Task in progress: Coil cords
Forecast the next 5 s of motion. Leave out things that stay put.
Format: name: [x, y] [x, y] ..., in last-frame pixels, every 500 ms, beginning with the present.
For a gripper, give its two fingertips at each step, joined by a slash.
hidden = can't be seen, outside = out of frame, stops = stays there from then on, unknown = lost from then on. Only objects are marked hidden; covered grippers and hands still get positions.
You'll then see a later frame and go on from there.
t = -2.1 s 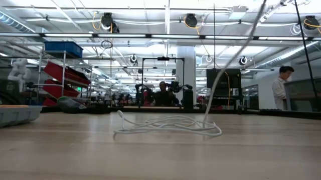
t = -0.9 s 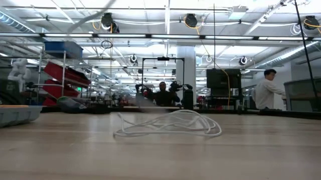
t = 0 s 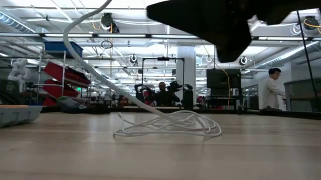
white cord: [143, 100] [143, 100] [154, 105] [202, 109] [177, 114] [174, 112] [172, 112] [170, 112] [168, 114] [174, 106] [168, 106]
right gripper: [147, 8]/[149, 17] [120, 0]/[122, 2] outside outside outside outside outside outside outside outside outside

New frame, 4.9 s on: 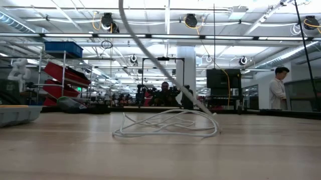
white cord: [167, 106] [175, 105] [175, 106] [174, 105] [175, 105] [175, 105] [187, 107] [187, 111] [187, 108] [178, 104] [176, 106]

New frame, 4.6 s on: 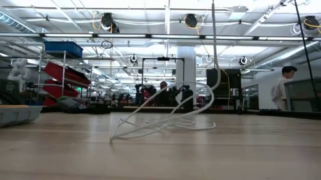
white cord: [176, 103] [176, 107] [176, 110] [174, 110] [173, 111] [172, 111] [172, 113] [172, 113] [176, 105] [177, 103] [176, 109]

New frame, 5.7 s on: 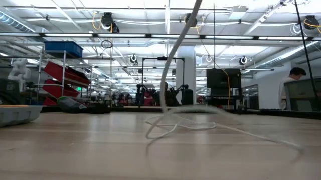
white cord: [196, 107] [212, 100] [209, 101] [210, 98] [215, 92] [216, 88] [208, 92] [193, 106] [180, 118] [169, 129] [168, 134]

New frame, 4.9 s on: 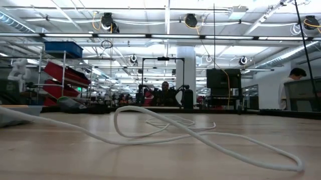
white cord: [168, 134] [166, 133] [171, 127] [176, 120] [179, 115] [177, 113] [177, 112] [178, 111] [177, 107] [179, 108] [180, 108]

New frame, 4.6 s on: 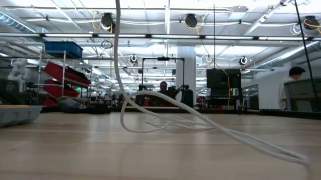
white cord: [180, 109] [180, 108] [181, 108] [182, 107] [201, 95] [192, 92] [183, 76] [169, 68] [162, 69] [164, 67] [158, 67]

